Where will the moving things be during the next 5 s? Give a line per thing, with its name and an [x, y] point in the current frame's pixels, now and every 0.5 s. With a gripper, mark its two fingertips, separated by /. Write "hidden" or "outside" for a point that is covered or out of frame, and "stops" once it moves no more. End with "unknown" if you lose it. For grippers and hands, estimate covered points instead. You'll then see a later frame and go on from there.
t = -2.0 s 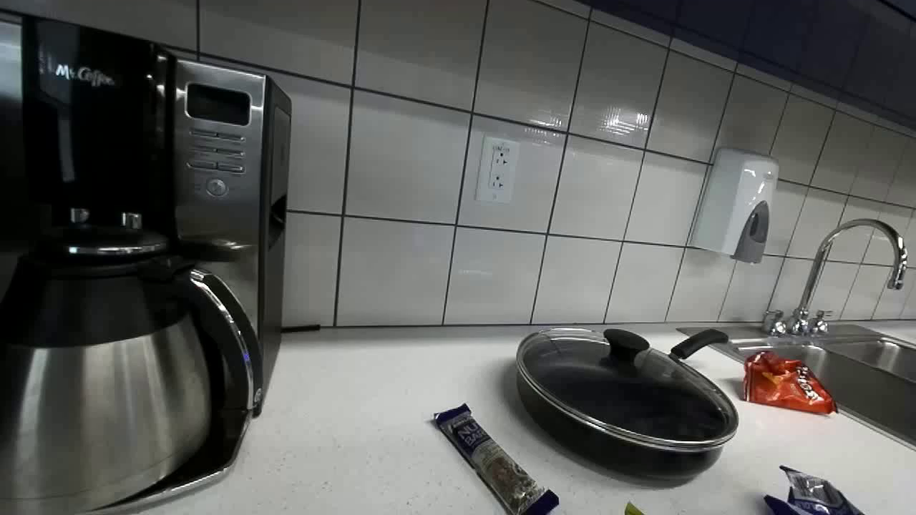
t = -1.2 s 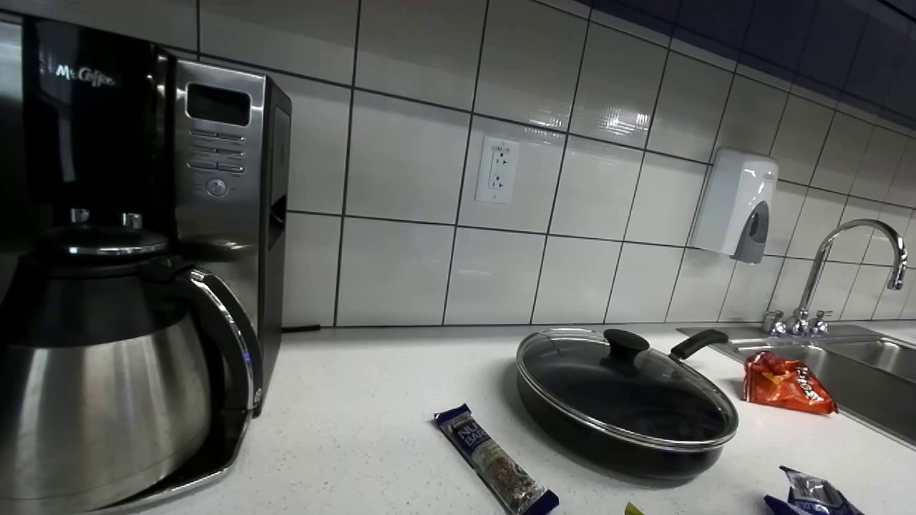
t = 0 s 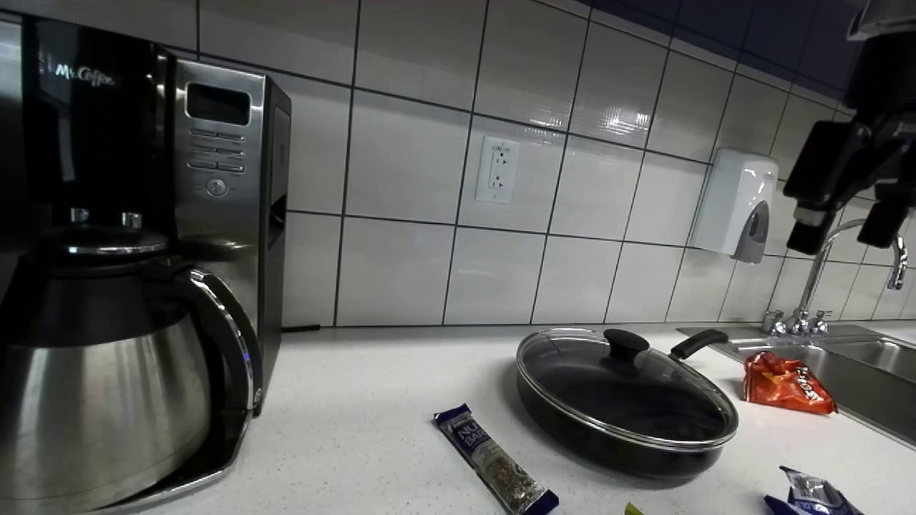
gripper: [864, 243]/[804, 251] [802, 267]/[747, 277] [758, 289]/[703, 300] [724, 307]/[668, 316] [701, 321]/[647, 329] [674, 331]/[619, 335] [656, 335]/[602, 338] [644, 338]/[592, 341] [643, 340]/[591, 344] [640, 344]/[594, 347] [636, 347]/[601, 350]

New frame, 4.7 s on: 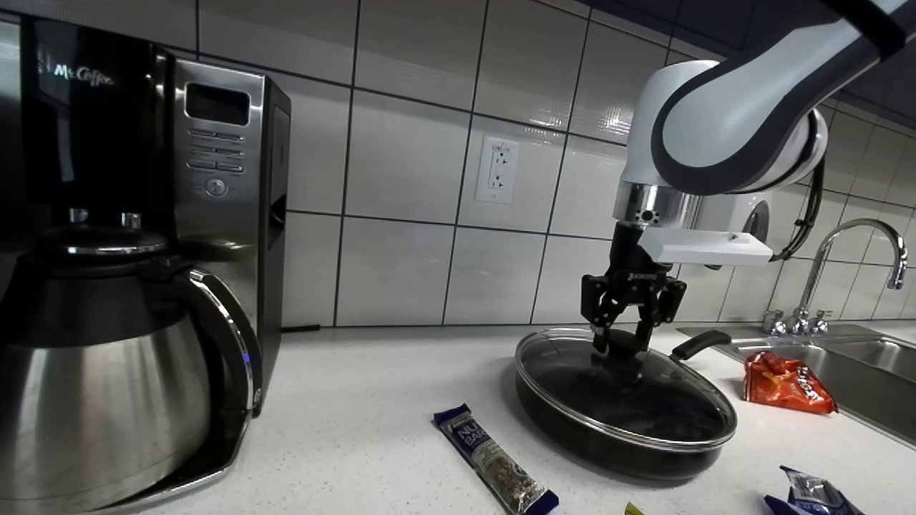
glass pan lid with black knob: [625, 386] [627, 385] [638, 379] [652, 372] [667, 364] [709, 368] [755, 374] [810, 389] [865, 406] [893, 427] [911, 449]
gripper: [636, 347]/[601, 350] [637, 347]/[602, 350] [639, 336]/[604, 338] [649, 322]/[614, 323] [675, 324]/[636, 323] [713, 330]/[670, 327] [761, 334]/[714, 330] [835, 351]/[781, 344] [893, 372]/[832, 363] outside/[869, 387] outside/[899, 401]

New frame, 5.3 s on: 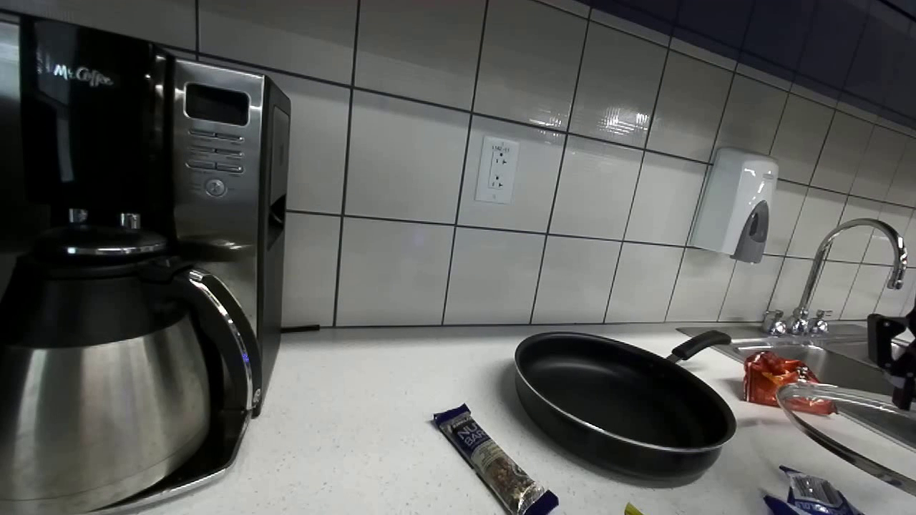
glass pan lid with black knob: [915, 459] [915, 473] [912, 480] [904, 477] [895, 475] [888, 473] stops
gripper: outside/[905, 408] outside/[908, 427] outside/[900, 435] outside/[882, 438] outside/[867, 435] outside/[866, 437] outside/[861, 442] outside/[860, 439] outside/[855, 418] outside/[849, 383] outside/[845, 368]

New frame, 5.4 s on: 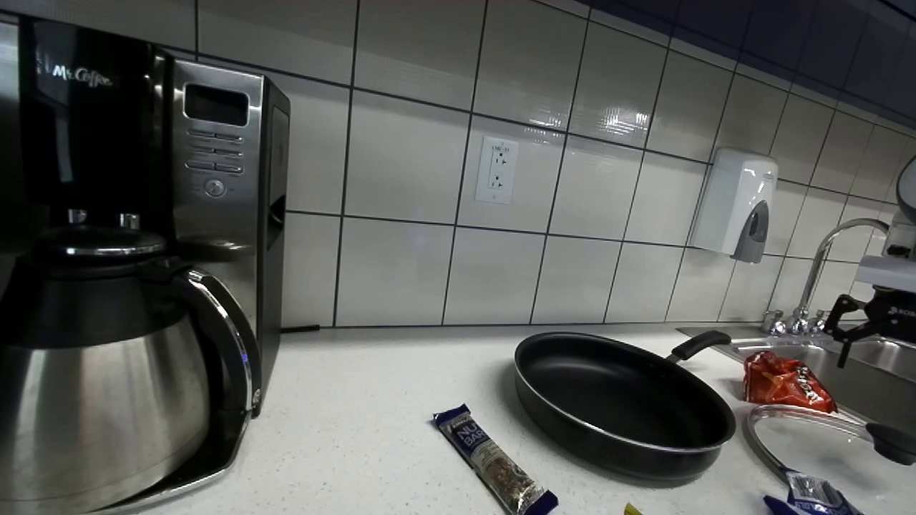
red chip bag: [786, 385] [786, 385] [786, 385] [781, 381] [778, 379] [778, 380] [776, 380] [779, 379] [792, 371] [798, 361] [791, 357]
gripper: outside/[845, 368] [914, 391]/[829, 363] [873, 387]/[799, 359] [834, 383]/[769, 358] [817, 386]/[755, 362] [814, 385]/[755, 362] [794, 383]/[770, 373] [783, 379]/[783, 379] [800, 374]/[799, 374] [811, 358]/[811, 358] [808, 352]/[808, 352]

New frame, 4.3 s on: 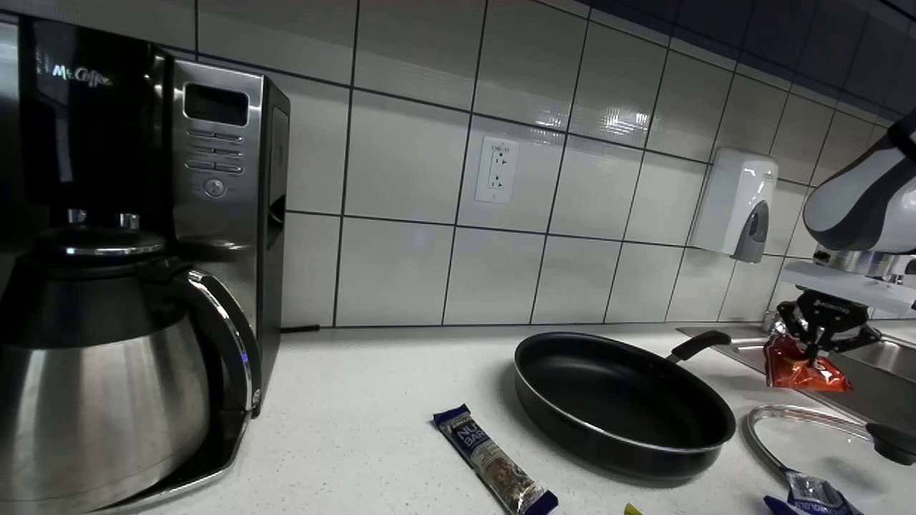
red chip bag: [801, 363] [794, 359] [787, 355] [761, 355] [723, 359] [684, 362] [671, 374] [670, 391] [670, 408] [663, 408] [658, 408]
gripper: [809, 365]/[808, 365] [811, 353]/[810, 352] [802, 352]/[801, 352] [765, 343]/[765, 343] [721, 340]/[720, 340] [689, 349]/[688, 349] [673, 374]/[672, 374] [676, 395]/[675, 395] [688, 409]/[687, 409] [712, 412]/[681, 409] [731, 396]/[663, 389]

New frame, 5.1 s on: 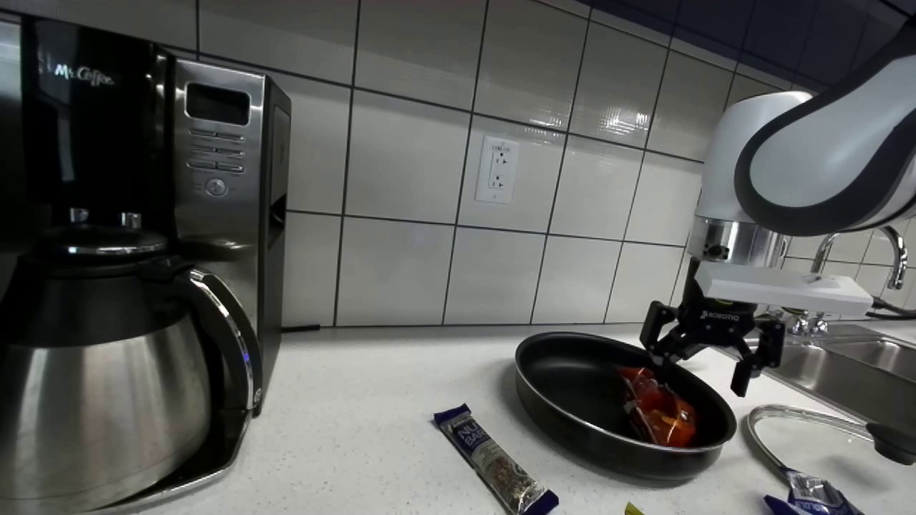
gripper: [732, 391]/[662, 383] [758, 387]/[685, 379] [768, 388]/[694, 381] [756, 394]/[682, 381] [774, 412]/[697, 396] [806, 425]/[724, 407] [850, 452]/[761, 432] [884, 484]/[786, 462] outside/[810, 493] outside/[820, 514] outside

